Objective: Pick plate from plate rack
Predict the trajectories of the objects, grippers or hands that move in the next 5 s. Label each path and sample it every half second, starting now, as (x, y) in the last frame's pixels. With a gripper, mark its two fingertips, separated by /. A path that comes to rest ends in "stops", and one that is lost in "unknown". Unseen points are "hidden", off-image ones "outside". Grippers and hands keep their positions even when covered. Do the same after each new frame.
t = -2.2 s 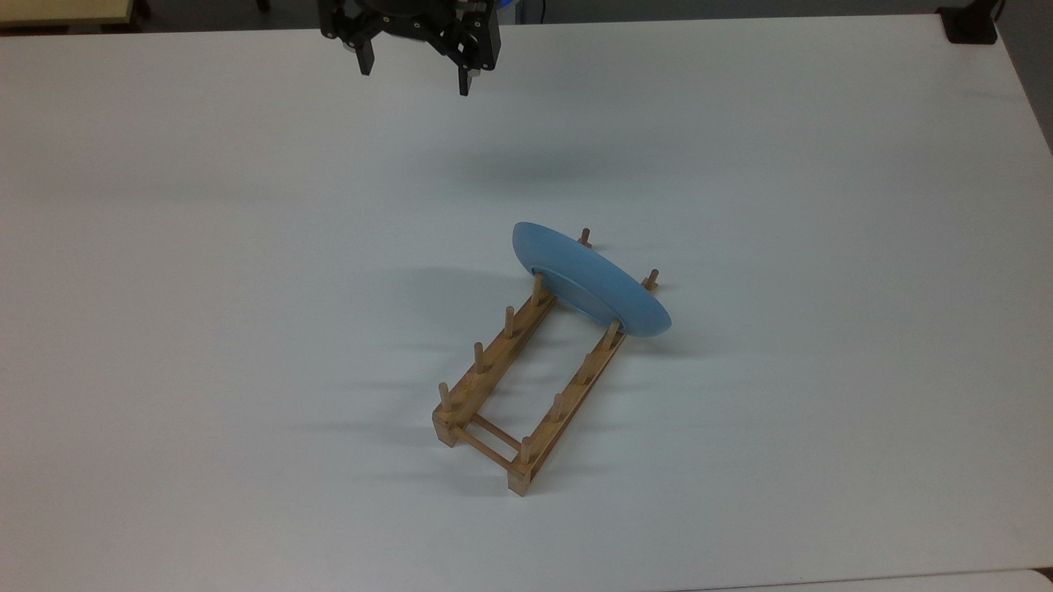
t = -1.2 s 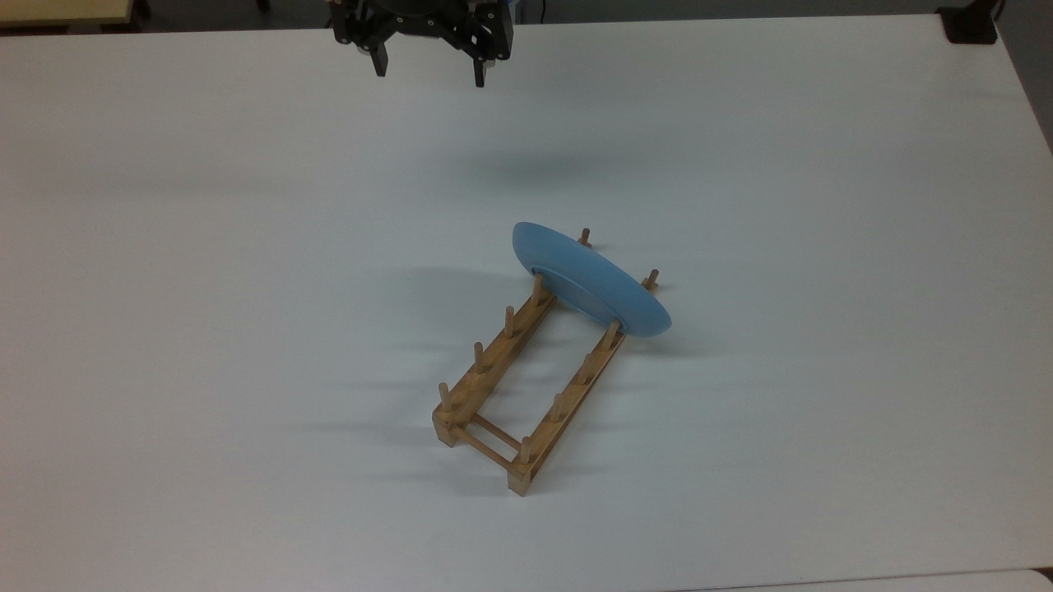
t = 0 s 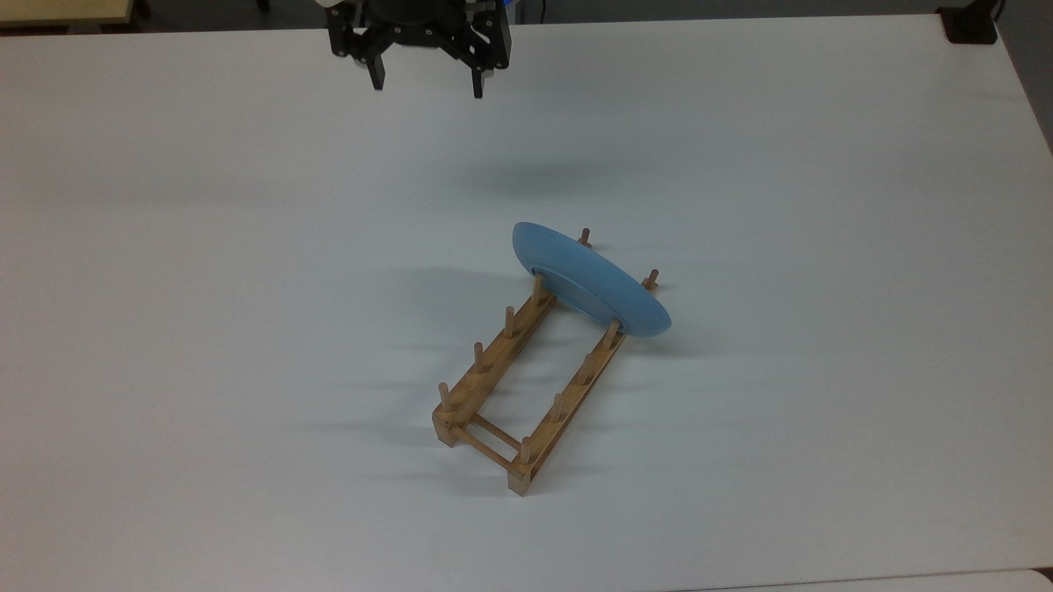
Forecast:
blue plate: (591, 280) (591, 280) (591, 280) (591, 280) (591, 280) (594, 283) (598, 295) (601, 303) (603, 303) (607, 299) (613, 286)
gripper: (384, 86)/(474, 94) (411, 138)/(507, 129) (516, 181)/(586, 169) (510, 249)/(569, 247) (528, 252)/(583, 249) (558, 255)/(578, 253) (566, 255)/(569, 255) (567, 257)/(569, 257) (571, 257)/(573, 257) (573, 251)/(575, 251) (576, 231)/(578, 231)

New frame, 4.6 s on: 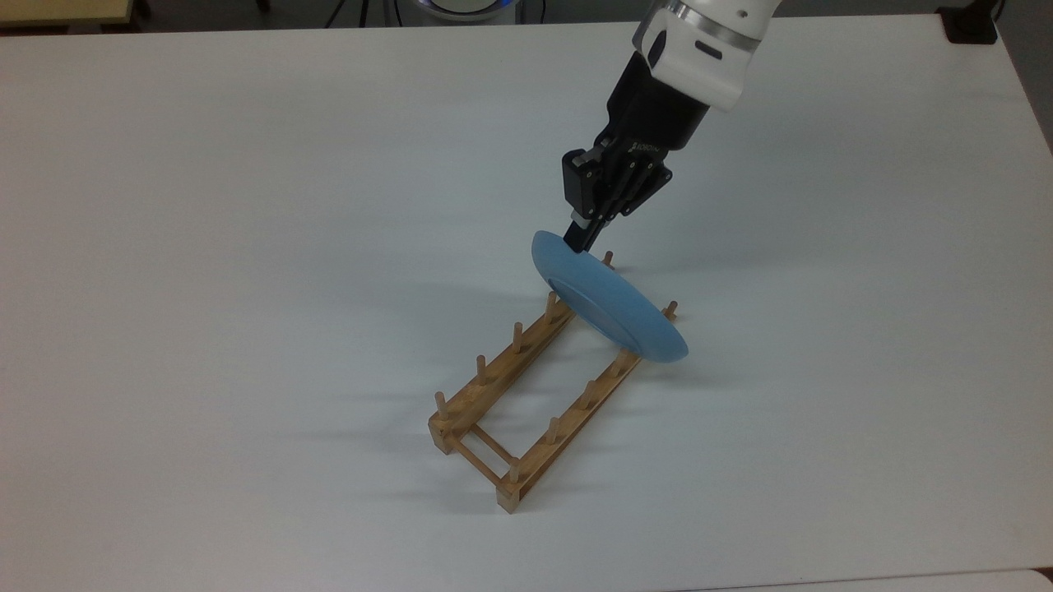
blue plate: (609, 298) (615, 283) (605, 263) (579, 240) (513, 213) (452, 190) (431, 215) (407, 241) (359, 230) (379, 248) (387, 253)
gripper: (574, 248)/(576, 248) (575, 228)/(578, 228) (557, 204)/(560, 205) (508, 177)/(512, 177) (426, 166)/(430, 166) (366, 154)/(369, 153) (355, 195)/(358, 195) (329, 242)/(332, 242) (307, 259)/(309, 258) (284, 263)/(336, 258) (287, 252)/(349, 244)

